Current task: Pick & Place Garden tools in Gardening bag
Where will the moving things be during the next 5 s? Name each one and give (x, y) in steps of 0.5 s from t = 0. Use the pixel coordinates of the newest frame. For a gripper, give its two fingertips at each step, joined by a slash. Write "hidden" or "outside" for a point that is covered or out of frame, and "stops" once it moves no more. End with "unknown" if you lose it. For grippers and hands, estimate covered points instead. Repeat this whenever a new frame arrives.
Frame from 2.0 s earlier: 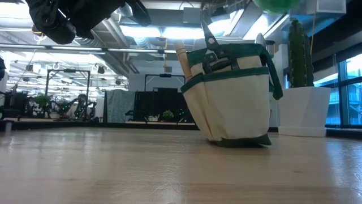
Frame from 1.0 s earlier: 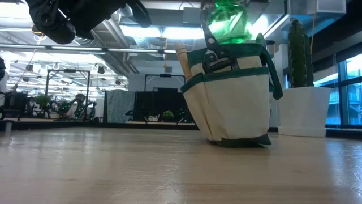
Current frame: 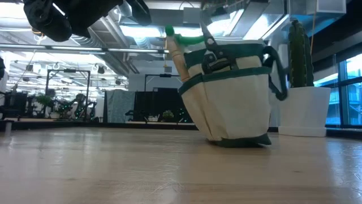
green spray bottle: (205, 63) (207, 62) (207, 62) (207, 62) (206, 63) (205, 64) (205, 65) (208, 59) (211, 49) (220, 46) (226, 51)
robot's right gripper: outside (232, 1)/(232, 4) (217, 34)/(216, 44) (204, 48)/(203, 59) (198, 49)/(198, 60) (194, 65)/(194, 73) (192, 66)/(194, 69) (195, 56)/(200, 58) (196, 44)/(202, 47) (201, 41)/(207, 46) (214, 45)/(221, 50)

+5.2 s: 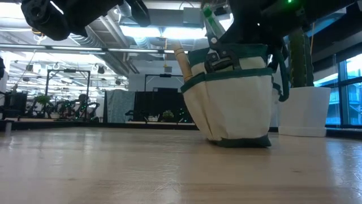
green spray bottle: (228, 53) (212, 71) stops
robot's right gripper: (215, 50)/(222, 55) (210, 45)/(223, 55) (198, 15)/(210, 21) (209, 29)/(208, 35) (255, 10)/(246, 27) outside outside/(245, 1) outside outside/(213, 6) (206, 37)/(194, 47) (210, 45)/(198, 55)

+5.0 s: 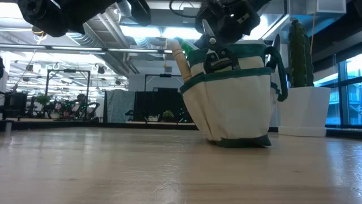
green spray bottle: (210, 73) (208, 67) (207, 72) (206, 77) (210, 78) (215, 78) (220, 78) (227, 81) (231, 83) stops
canvas gardening bag with green trim: (231, 95) (231, 95) (230, 95) (228, 95) (234, 94) (241, 94) (248, 94) (262, 93) (270, 93) stops
black pruning shears: (218, 56) (218, 56) (216, 56) (214, 57) (219, 56) (227, 55) (234, 53) (256, 48) (268, 45) stops
wooden-handled hand rake: (182, 64) (182, 64) (179, 66) (175, 68) (179, 67) (186, 66) (192, 65) (205, 58) (212, 54) stops
metal garden trowel: (274, 57) (274, 57) (270, 56) (266, 55) (270, 53) (276, 52) (282, 51) (302, 50) (314, 50) stops
robot's right gripper: (210, 45)/(198, 55) (210, 38)/(196, 50) (201, 56)/(192, 66) (200, 60)/(198, 63) (211, 60)/(209, 63) (219, 42)/(216, 45) (219, 59)/(216, 62) (226, 55)/(220, 61) (221, 50)/(212, 62) outside/(226, 14) outside

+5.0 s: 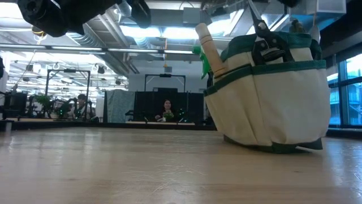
canvas gardening bag with green trim: (270, 93) (270, 93) (270, 93) (270, 93) (264, 91) (258, 90) (252, 88) stops
black pruning shears: (269, 45) (269, 45) (269, 45) (269, 45) (255, 45) (241, 45) (227, 44) (219, 44) (215, 44) stops
wooden-handled hand rake: (213, 54) (213, 54) (213, 54) (213, 54) (207, 54) (202, 53) (196, 53) (191, 54) stops
metal garden trowel: (314, 50) (314, 50) (314, 50) (314, 50) (310, 48) (305, 46) (301, 44) (300, 42) (301, 41) stops
robot's left gripper: outside outside (172, 47)/(172, 47) (206, 78)/(206, 78) (208, 75)/(208, 75) (208, 73)/(208, 73) (209, 72)/(209, 72) (209, 64)/(209, 63) (209, 62)/(209, 60) (197, 51)/(197, 49) (184, 23)/(183, 21)
robot's right gripper: outside outside outside (337, 98)/(335, 99) (314, 123)/(313, 123) (285, 104)/(284, 105) (333, 96)/(329, 97) outside outside outside outside

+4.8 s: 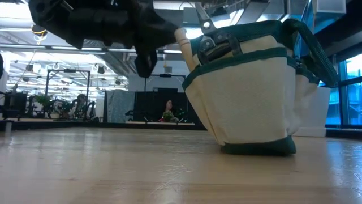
wooden-handled garden tool: hidden hidden hidden hidden hidden hidden hidden hidden hidden (307, 7) (277, 15)
robot's left gripper: (186, 37)/(186, 35) (182, 15)/(181, 13) (181, 10)/(180, 8) (180, 10)/(180, 8) (180, 2)/outside outside outside outside outside outside outside

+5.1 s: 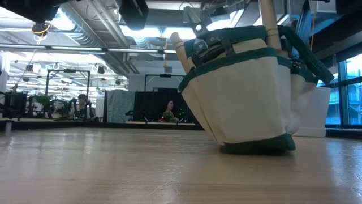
canvas gardening bag with green trim: (249, 89) (248, 89) (247, 90) (246, 89) (245, 89) (244, 89) (243, 90) stops
black pruning shears: (208, 46) (207, 46) (206, 47) (205, 47) (202, 49) (198, 51) (196, 52) (193, 53) (191, 54) (189, 54) (188, 54)
wooden-handled hand rake: (183, 56) (182, 56) (181, 56) (180, 57) (177, 58) (175, 59) (174, 59) (173, 59) stops
metal garden trowel: (301, 41) (298, 43) (294, 45) (293, 44) (292, 43) (292, 42) (292, 44) (290, 45) stops
wooden-handled garden tool: (269, 17) (264, 20) (260, 24) (258, 23) (257, 22) (256, 22) (253, 23) (251, 25) (250, 25) (247, 26) (245, 26)
robot's left gripper: outside outside outside outside outside (244, 27)/(248, 29) (237, 42)/(238, 42) (233, 30)/(234, 31) (226, 33)/(229, 36) (225, 46)/(227, 47) (226, 47)/(226, 47)
robot's right gripper: outside outside outside/(253, 1) outside outside outside outside outside/(244, 1) outside/(244, 1) outside/(243, 0) (233, 1)/(237, 5)

